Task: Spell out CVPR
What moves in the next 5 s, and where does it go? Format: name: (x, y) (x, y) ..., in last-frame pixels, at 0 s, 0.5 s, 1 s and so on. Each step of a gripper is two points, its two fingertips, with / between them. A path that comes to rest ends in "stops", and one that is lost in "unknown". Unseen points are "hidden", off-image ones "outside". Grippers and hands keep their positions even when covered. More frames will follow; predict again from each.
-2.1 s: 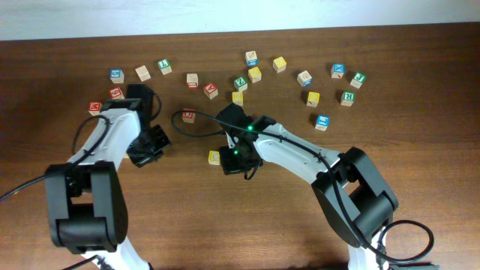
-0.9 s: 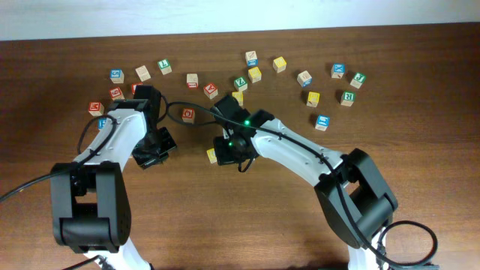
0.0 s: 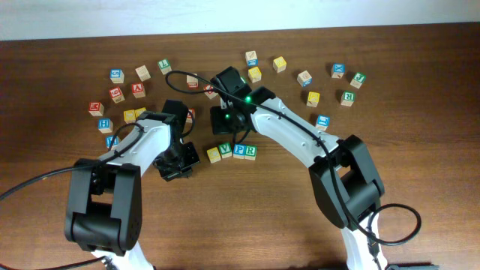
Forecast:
robot's left gripper: (187, 176)/(187, 176) (201, 168)/(201, 168) (207, 159)/(207, 159) (208, 154)/(208, 154) (209, 151)/(209, 151) (211, 153)/(211, 153) (210, 156)/(210, 156) (209, 163)/(209, 163) (200, 164)/(200, 164) (206, 141)/(206, 141) (211, 147)/(211, 147)
robot's right gripper: (219, 126)/(220, 126) (222, 138)/(222, 138) (223, 139)/(223, 139) (224, 141)/(224, 141) (226, 144)/(226, 144) (261, 123)/(261, 123) (259, 155)/(259, 155) (257, 160)/(258, 161) (257, 161)/(257, 161) (269, 148)/(271, 148) (270, 150)/(272, 150)

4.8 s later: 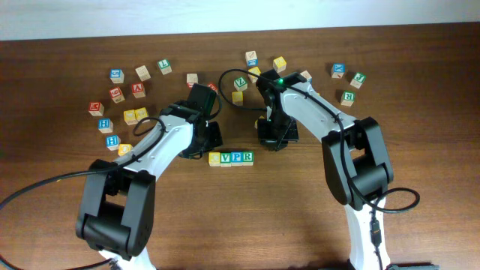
robot's left gripper: (209, 147)/(209, 147) (213, 150)/(213, 150) (213, 151)/(213, 151) (213, 150)/(213, 150) (193, 157)/(193, 157) (204, 161)/(204, 161) (208, 161)/(208, 161) (207, 161)/(207, 161) (195, 163)/(203, 160) (191, 160)/(202, 157) (159, 156)/(169, 152)
robot's right gripper: (270, 149)/(272, 150) (270, 150)/(272, 150) (270, 150)/(272, 150) (270, 150)/(272, 150) (261, 155)/(262, 155) (256, 158)/(257, 158) (256, 157)/(256, 157) (256, 158)/(256, 158) (254, 159)/(262, 159) (254, 161)/(265, 161) (279, 148)/(295, 151)

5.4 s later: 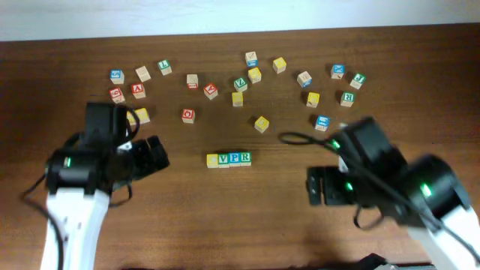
robot's left gripper: (123, 175)/(162, 157) (116, 198)/(152, 177) (116, 198)/(153, 177) (116, 198)/(153, 178) (116, 198)/(153, 178) (116, 199)/(153, 178) (120, 213)/(158, 193) (125, 185)/(166, 182) (129, 165)/(169, 168) (127, 171)/(167, 172) (122, 172)/(163, 171)
robot's right gripper: (308, 185)/(352, 183) (310, 192)/(352, 190) (323, 176)/(362, 166) (323, 163)/(361, 151) (321, 168)/(357, 159) stops

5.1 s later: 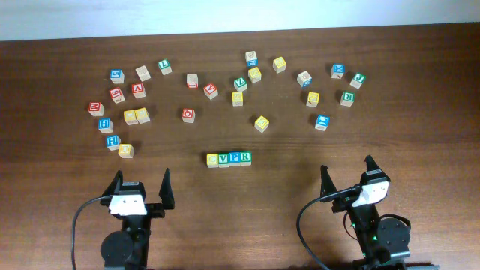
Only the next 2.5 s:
robot's right gripper: (324, 167)/(361, 159) (324, 167)/(361, 159) (334, 163)/(372, 159) stops

